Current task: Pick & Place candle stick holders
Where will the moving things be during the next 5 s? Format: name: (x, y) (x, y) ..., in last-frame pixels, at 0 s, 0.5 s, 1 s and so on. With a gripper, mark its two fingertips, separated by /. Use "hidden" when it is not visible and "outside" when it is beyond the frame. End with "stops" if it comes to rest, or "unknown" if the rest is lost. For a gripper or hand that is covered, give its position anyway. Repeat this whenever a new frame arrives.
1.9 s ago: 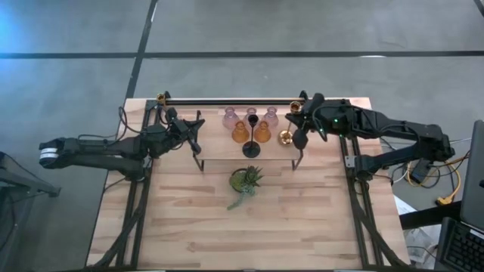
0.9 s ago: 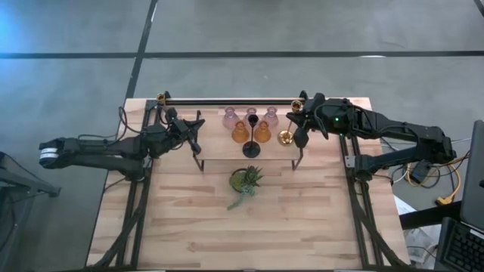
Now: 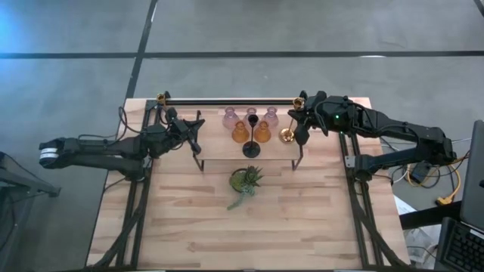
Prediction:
robot's right gripper: (288, 113)/(288, 113) (288, 115)/(289, 113) (289, 119)/(295, 110) (307, 140)/(309, 133) (301, 182)/(300, 180) (303, 198)/(303, 198) (301, 189)/(301, 189) (302, 174)/(302, 174) (304, 167)/(304, 167) stops

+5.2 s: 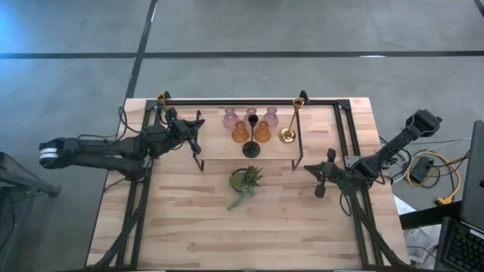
robot's left gripper: (203, 120)/(204, 120) (204, 120)/(204, 120) (192, 125)/(192, 125) (169, 122)/(170, 123) (163, 116)/(172, 121) (163, 114)/(171, 119) (164, 120)/(172, 124) (162, 121)/(171, 124) (164, 118)/(173, 121) (163, 114)/(172, 116) (164, 107)/(175, 109)

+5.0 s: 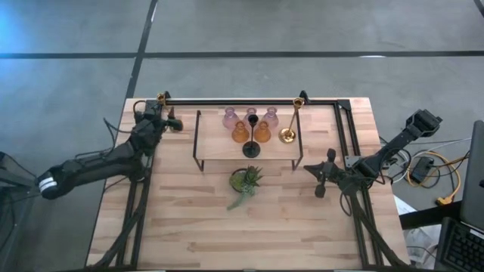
gold candlestick holder: (169, 113) (169, 112) (171, 110) (178, 106) (185, 103) (195, 108) (203, 116) (205, 121) stops
robot's left gripper: (164, 107)/(175, 109) (165, 103)/(173, 104) (169, 93)/(170, 93) (171, 74)/(172, 74) (187, 89)/(187, 90) (202, 101)/(202, 102) (209, 111)/(209, 111) (211, 115)/(211, 115) stops

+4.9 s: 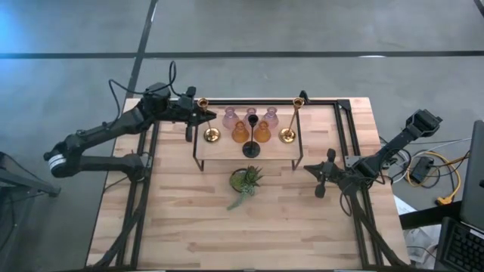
robot's left gripper: (215, 115)/(215, 117) (214, 111)/(214, 119) (191, 112)/(192, 121) (183, 122)/(183, 123) (182, 126)/(182, 127) (185, 147)/(185, 148) (187, 161)/(187, 162) (190, 165)/(190, 166) stops
robot's right gripper: (304, 167)/(304, 167) (304, 167)/(304, 167) (304, 167)/(304, 167) (304, 167)/(304, 167) (304, 167)/(304, 167) (304, 167)/(304, 167) (304, 167)/(304, 167) (304, 167)/(304, 167) (304, 167)/(304, 167) (304, 167)/(304, 167) (306, 149)/(306, 149)

